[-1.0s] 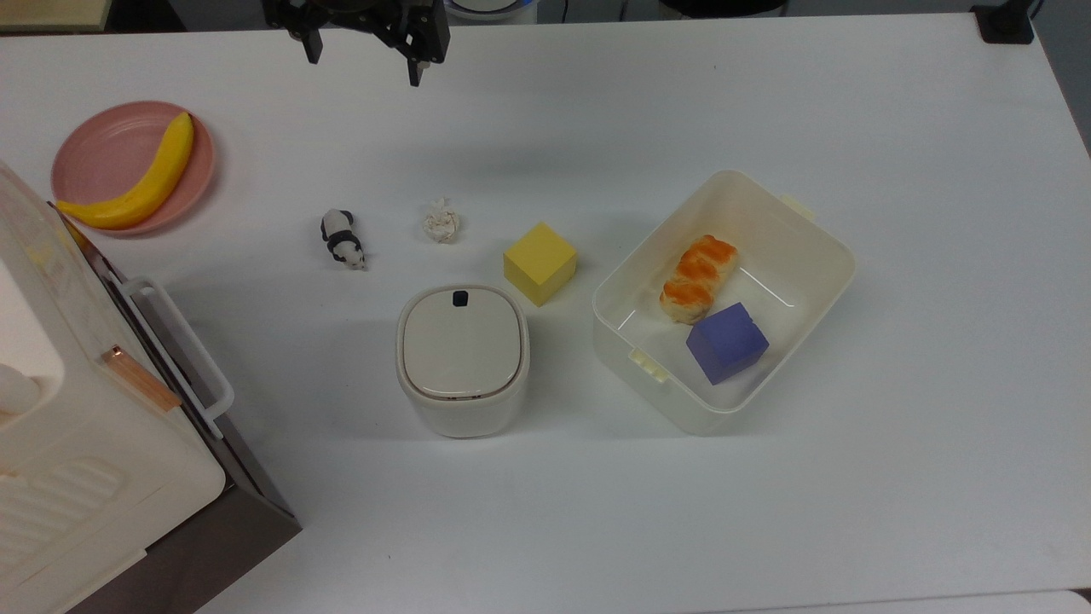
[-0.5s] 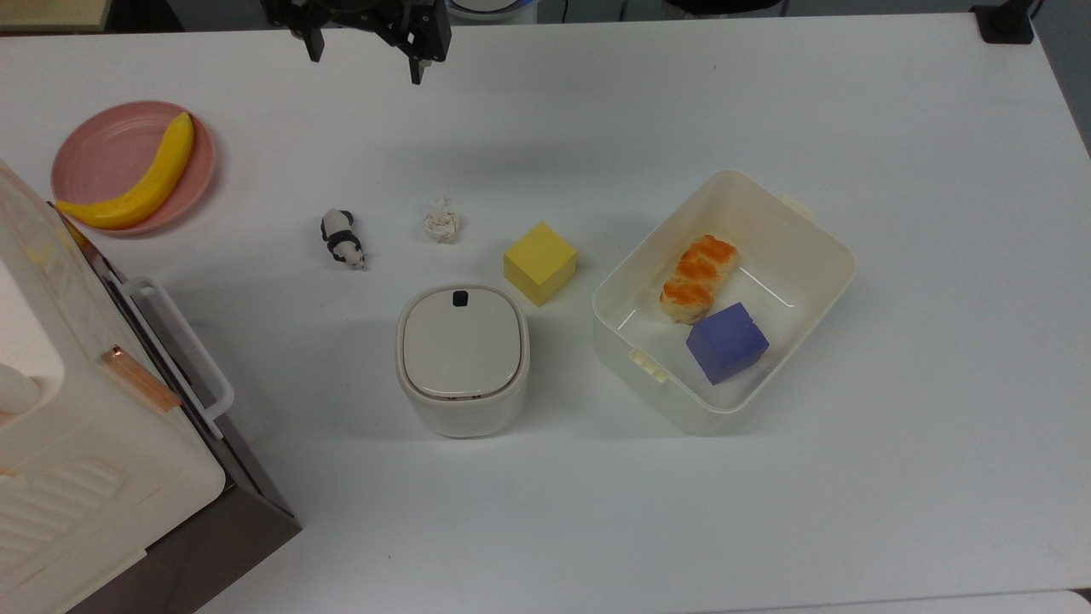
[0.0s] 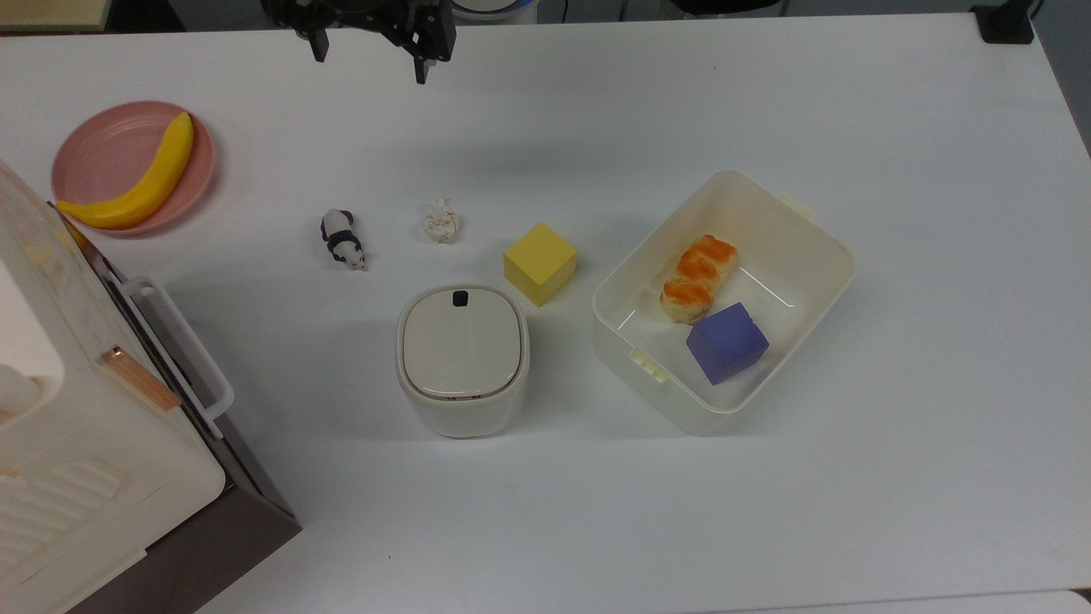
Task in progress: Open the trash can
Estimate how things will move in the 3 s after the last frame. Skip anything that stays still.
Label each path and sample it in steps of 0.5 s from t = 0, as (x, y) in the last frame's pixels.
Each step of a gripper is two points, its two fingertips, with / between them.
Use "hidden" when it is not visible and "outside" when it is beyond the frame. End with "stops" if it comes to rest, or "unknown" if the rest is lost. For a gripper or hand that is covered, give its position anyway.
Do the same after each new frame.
gripper: (329, 60)/(419, 79) (331, 61)/(422, 80) (346, 73)/(434, 89) (413, 195)/(437, 197) (473, 298)/(473, 298) (477, 316)/(478, 316) (455, 220)/(460, 220)

